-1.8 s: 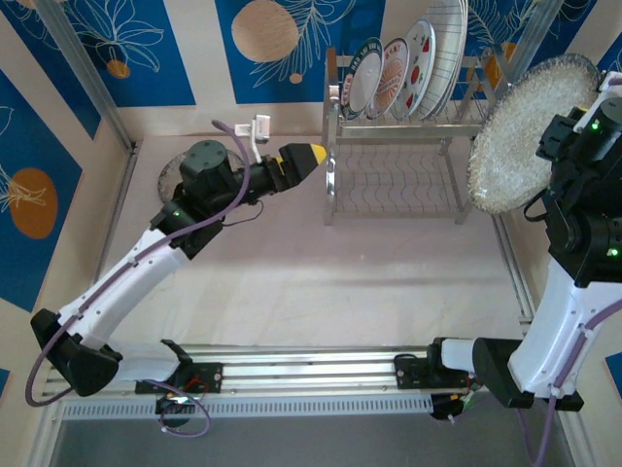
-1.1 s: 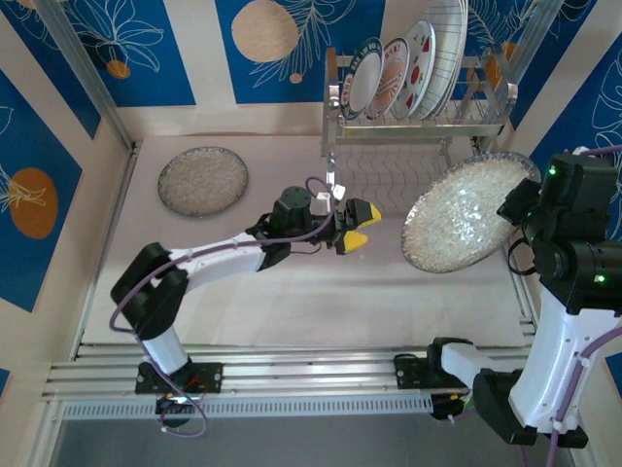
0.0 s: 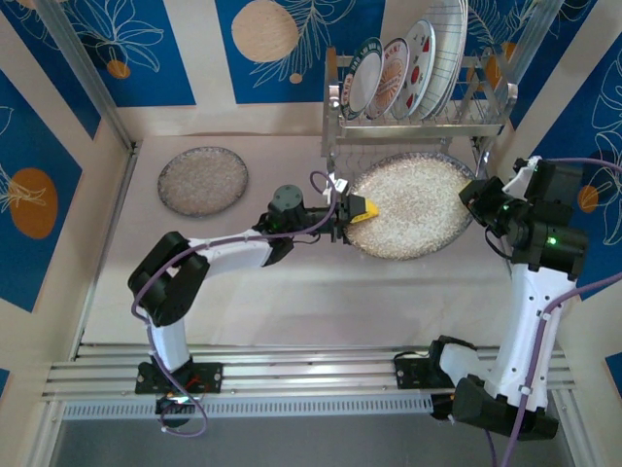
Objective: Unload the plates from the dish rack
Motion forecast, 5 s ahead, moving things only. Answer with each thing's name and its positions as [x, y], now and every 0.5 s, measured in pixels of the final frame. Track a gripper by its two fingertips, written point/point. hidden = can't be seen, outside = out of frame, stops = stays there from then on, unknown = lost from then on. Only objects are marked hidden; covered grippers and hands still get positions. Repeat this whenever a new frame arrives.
beige speckled plate: [411, 205] [404, 207] [397, 209] [380, 208] [327, 199] [290, 196] [255, 196] [219, 197] [200, 198] [191, 197] [191, 198]
robot's left gripper: [376, 228]/[378, 214] [372, 220]/[373, 215] [363, 219]/[364, 216] [338, 219]/[338, 216] [297, 210]/[297, 206] [263, 214]/[263, 210] [231, 215]/[231, 211] [203, 219]/[203, 216] [189, 218]/[189, 214] [180, 216]/[180, 212] [184, 220]/[184, 216]
robot's right gripper: [464, 190]/[467, 193] [458, 193]/[460, 196] [445, 192]/[451, 201] [412, 194]/[425, 208] [377, 190]/[394, 202] [340, 199]/[360, 207] [309, 204]/[330, 199] [303, 205]/[324, 191] [301, 205]/[322, 186] [295, 211]/[316, 189] [291, 212]/[313, 191]

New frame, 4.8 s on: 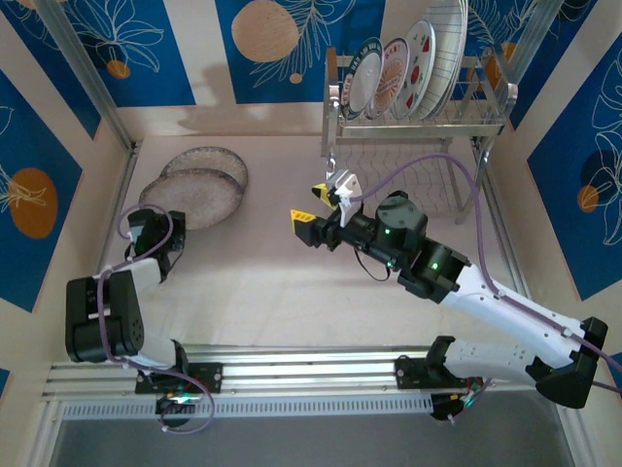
beige speckled plate: [191, 199] [193, 195] [195, 191] [197, 188] [198, 186] [198, 185] stops
robot's left gripper: [182, 218]/[182, 214] [184, 215]/[184, 211] [186, 211]/[186, 207] [187, 205]/[187, 201] [188, 204]/[188, 193] [191, 205]/[191, 189] [191, 209]/[193, 191] [191, 215]/[193, 196] [188, 216]/[193, 196] [185, 215]/[191, 191] [181, 199]/[191, 171]
robot's right gripper: [292, 212]/[313, 191] [292, 212]/[313, 191] [291, 209]/[313, 188] [292, 210]/[313, 189] [292, 209]/[314, 188] [292, 209]/[314, 189] [293, 209]/[316, 189] [294, 209]/[317, 190] [294, 210]/[318, 191] [295, 209]/[319, 190] [346, 156]/[378, 145]

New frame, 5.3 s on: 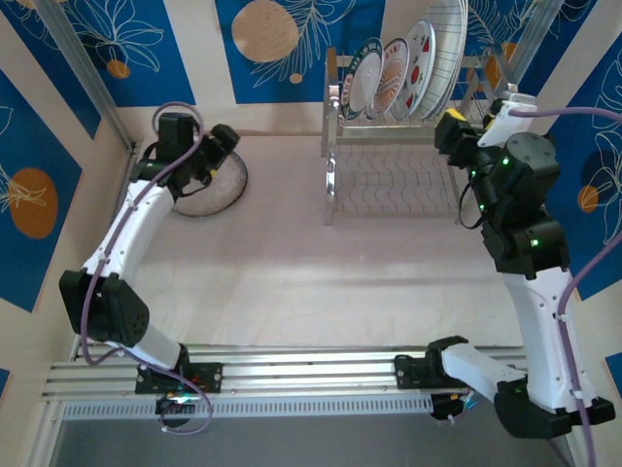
robot's left gripper: [217, 165]/[235, 140] [254, 167]/[276, 154] [256, 162]/[276, 152] [256, 162]/[276, 151] [257, 163]/[276, 152] [257, 163]/[276, 152] [257, 165]/[276, 153] [258, 163]/[276, 151] stops
robot's right gripper: [450, 112]/[484, 117] [451, 122]/[467, 122] [451, 116]/[463, 113] [446, 114]/[459, 111] [445, 113]/[459, 110] [442, 108]/[456, 105] [446, 100]/[462, 97] [454, 82]/[469, 80] [457, 77]/[470, 76] [459, 77]/[464, 77] [465, 75]/[466, 75]

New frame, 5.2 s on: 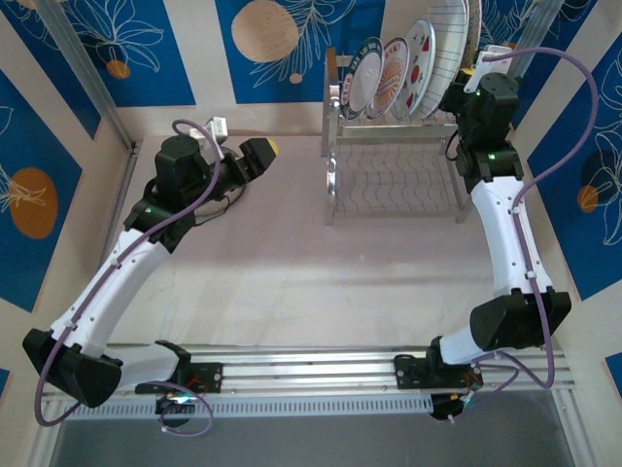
multicolored patterned plate: [461, 47] [466, 45] [473, 45] [481, 46] [494, 52] [505, 63] [507, 92] [502, 133] [489, 171] [452, 196] [421, 207]
robot's left gripper: [258, 160]/[276, 147] [258, 159]/[276, 146] [260, 158]/[278, 145] [270, 153]/[286, 140] [286, 151]/[302, 140] [300, 145]/[314, 137] [286, 117]/[298, 116] [314, 142]/[326, 140] [342, 193]/[355, 188] [368, 230]/[378, 218] [373, 228]/[379, 213]
robot's right gripper: [466, 72]/[467, 72] [474, 67]/[475, 67] [486, 56]/[487, 56] [501, 56]/[502, 56] [521, 63]/[522, 63] [536, 80]/[538, 80] [547, 104]/[549, 104] [549, 142]/[550, 142] [527, 185]/[528, 186] [497, 209]/[497, 209] [466, 216]/[466, 216]

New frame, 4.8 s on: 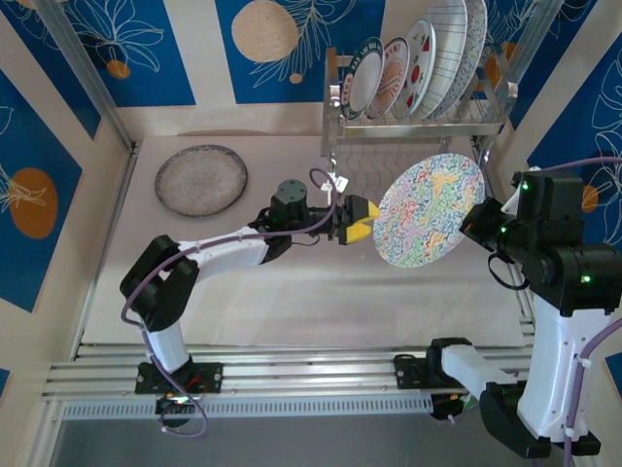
multicolored patterned plate: [430, 210] [407, 203] [398, 203] [395, 204] [388, 204] [359, 196] [302, 175] [253, 170] [225, 184] [202, 197] [198, 193]
robot's left gripper: [372, 230]/[379, 215] [373, 226]/[378, 212] [370, 215]/[371, 208] [364, 208]/[364, 206] [360, 209]/[360, 207] [332, 200]/[332, 198] [272, 182]/[272, 180] [230, 184]/[230, 183] [208, 204]/[208, 202] [191, 212]/[191, 210] [185, 204]/[185, 202]
robot's right gripper: [473, 216]/[474, 216] [455, 212]/[455, 212] [445, 212]/[445, 213] [438, 213]/[444, 221] [436, 211]/[444, 224] [428, 207]/[439, 219] [379, 203]/[394, 199] [318, 215]/[335, 197] [304, 212]/[322, 191] stops

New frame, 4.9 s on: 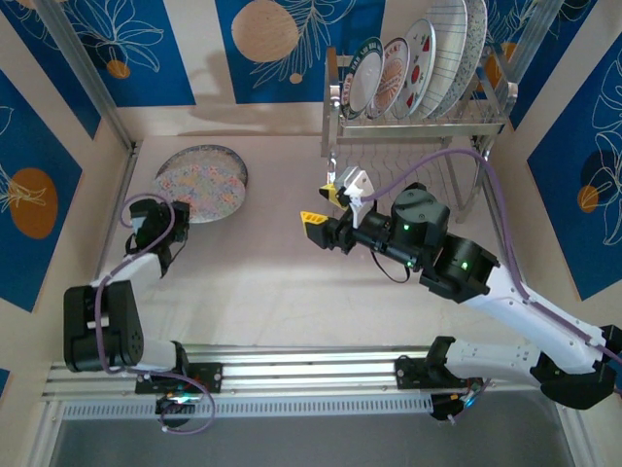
multicolored patterned plate: [197, 194] [199, 189] [200, 184] stops
robot's left gripper: [187, 208]/[187, 206] [186, 201]/[187, 199] [189, 198]/[189, 196] [190, 197]/[190, 192] [191, 196]/[191, 184] [192, 206]/[193, 188] [191, 213]/[193, 192] [187, 214]/[191, 193] [185, 210]/[189, 189] [189, 183]/[197, 159] [253, 141]/[273, 127]
robot's right gripper: [303, 214]/[321, 192] [299, 213]/[318, 191] [299, 212]/[319, 190] [297, 213]/[317, 191] [297, 212]/[318, 191] [298, 211]/[318, 190] [298, 210]/[319, 189] [298, 210]/[319, 190] [299, 209]/[321, 189] [367, 143]/[399, 133] [485, 85]/[513, 96]

